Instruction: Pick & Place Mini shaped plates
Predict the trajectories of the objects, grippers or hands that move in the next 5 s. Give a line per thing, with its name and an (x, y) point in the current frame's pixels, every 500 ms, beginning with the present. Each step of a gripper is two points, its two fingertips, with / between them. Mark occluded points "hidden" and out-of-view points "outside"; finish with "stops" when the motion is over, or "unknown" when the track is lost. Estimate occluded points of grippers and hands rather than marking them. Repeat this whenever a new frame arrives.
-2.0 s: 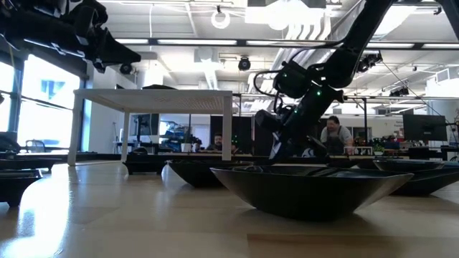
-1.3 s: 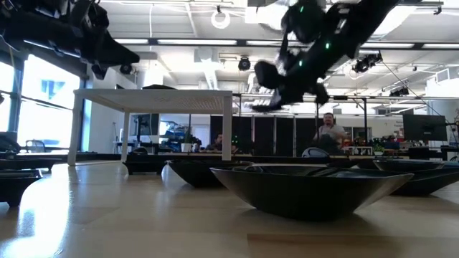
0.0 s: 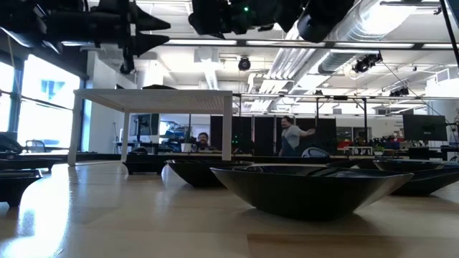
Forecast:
small black teardrop-shaped plate: (199, 20) (191, 16) (182, 11) (179, 9) (177, 10) (167, 15) (153, 32) (139, 56) (126, 80) stops
robot's left gripper: (170, 37)/(171, 25) (184, 27)/(187, 16) (187, 24)/(191, 15) (189, 18)/(191, 11) (189, 16)/(189, 15) (175, 15)/(176, 15) (140, 33)/(140, 33) (129, 70)/(129, 70) (126, 86)/(126, 86) (121, 83)/(121, 83) (129, 79)/(129, 79)
robot's right gripper: (212, 22)/(212, 22) (205, 7)/(205, 7) (205, 6)/(205, 6) (204, 7)/(204, 7) (204, 6)/(205, 6) (209, 23)/(219, 20) (199, 49)/(200, 49) (193, 62)/(194, 62) (189, 63)/(189, 63) (187, 63)/(187, 63) (181, 61)/(181, 61)

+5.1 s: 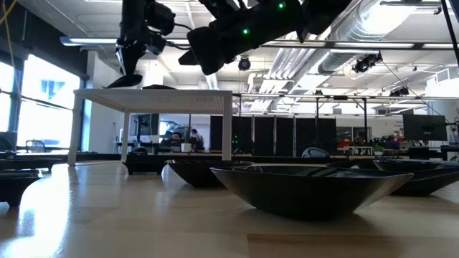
small black teardrop-shaped plate: (123, 82) (124, 81) (124, 80) (126, 82) (131, 90) hidden hidden hidden hidden hidden hidden
robot's left gripper: (129, 80)/(129, 80) (130, 79)/(130, 79) (138, 74)/(138, 74) (135, 82)/(135, 82) (137, 82)/(134, 82) (138, 78)/(136, 79) (142, 92)/(142, 92) (132, 101)/(132, 101) (126, 96)/(126, 96) (127, 91)/(127, 91) (124, 97)/(124, 97)

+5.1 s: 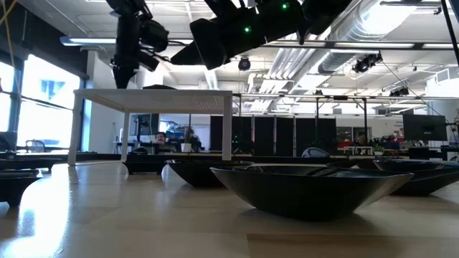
small black teardrop-shaped plate: hidden hidden hidden hidden (117, 89) (117, 88) (120, 88) (125, 88) stops
robot's left gripper: (121, 96)/(121, 96) (107, 92)/(107, 92) (111, 86)/(111, 86) (113, 92)/(113, 92) (107, 97)/(107, 97) (106, 91)/(106, 91) (113, 88)/(113, 88) (133, 84)/(133, 84) (140, 91)/(140, 91) stops

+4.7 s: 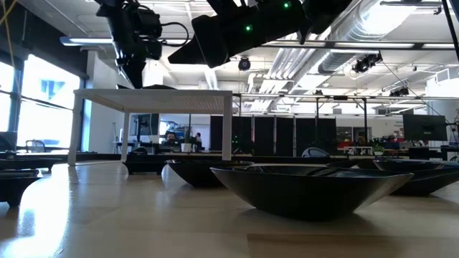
small black square dish: (409, 168) (409, 168) (409, 168) (409, 168) (409, 168) (409, 168) (409, 168) (409, 168) (401, 167) (382, 167) (382, 167)
robot's left gripper: (141, 93)/(141, 93) (141, 93)/(141, 93) (154, 74)/(154, 74) (153, 40)/(153, 40) (140, 36)/(140, 36) (142, 53)/(142, 53) (140, 61)/(140, 61) stops
robot's right gripper: (170, 60)/(170, 60) (170, 60)/(170, 60) (171, 61)/(171, 61) (188, 54)/(188, 54) (211, 46)/(211, 46) (262, 59)/(262, 59) (322, 85)/(323, 85) (410, 147)/(428, 149) (420, 173)/(433, 176) (375, 141)/(376, 141) (385, 146)/(396, 151)

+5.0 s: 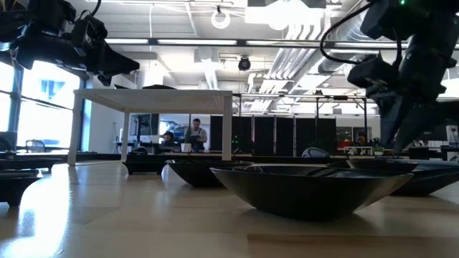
small black square dish: (382, 167) (387, 167) (384, 167) (376, 167) (370, 168) (356, 168) (349, 168) (346, 167) (331, 159) (316, 151) (281, 92)
robot's right gripper: (385, 146)/(396, 151) (386, 156)/(397, 161) (392, 160)/(403, 164) (393, 164)/(398, 166) (385, 168)/(386, 169) (340, 136)/(340, 136) (354, 142)/(360, 147) (344, 168)/(351, 174) (335, 166)/(335, 166) (320, 144)/(320, 144) (295, 100)/(295, 100)

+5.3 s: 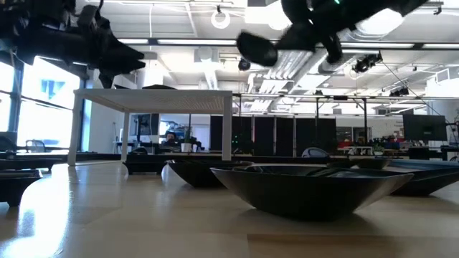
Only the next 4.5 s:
small black square dish: (257, 49) (210, 35) (182, 23) (178, 19) (175, 19) (164, 24) (163, 39) (162, 58) (161, 77) (161, 85)
robot's left gripper: (146, 62)/(145, 55) (148, 41)/(149, 34) (155, 34)/(157, 27) (163, 25)/(164, 18) (167, 27)/(167, 26) (153, 33)/(153, 33) (145, 47)/(145, 47) (152, 69)/(152, 69) (148, 83)/(148, 83) (149, 89)/(150, 89)
robot's right gripper: (272, 48)/(272, 48) (224, 25)/(224, 25) (198, 16)/(198, 16) (194, 9)/(194, 9) (194, 7)/(194, 7) (197, 22)/(206, 23) (184, 38)/(187, 38) (177, 45)/(177, 46) stops

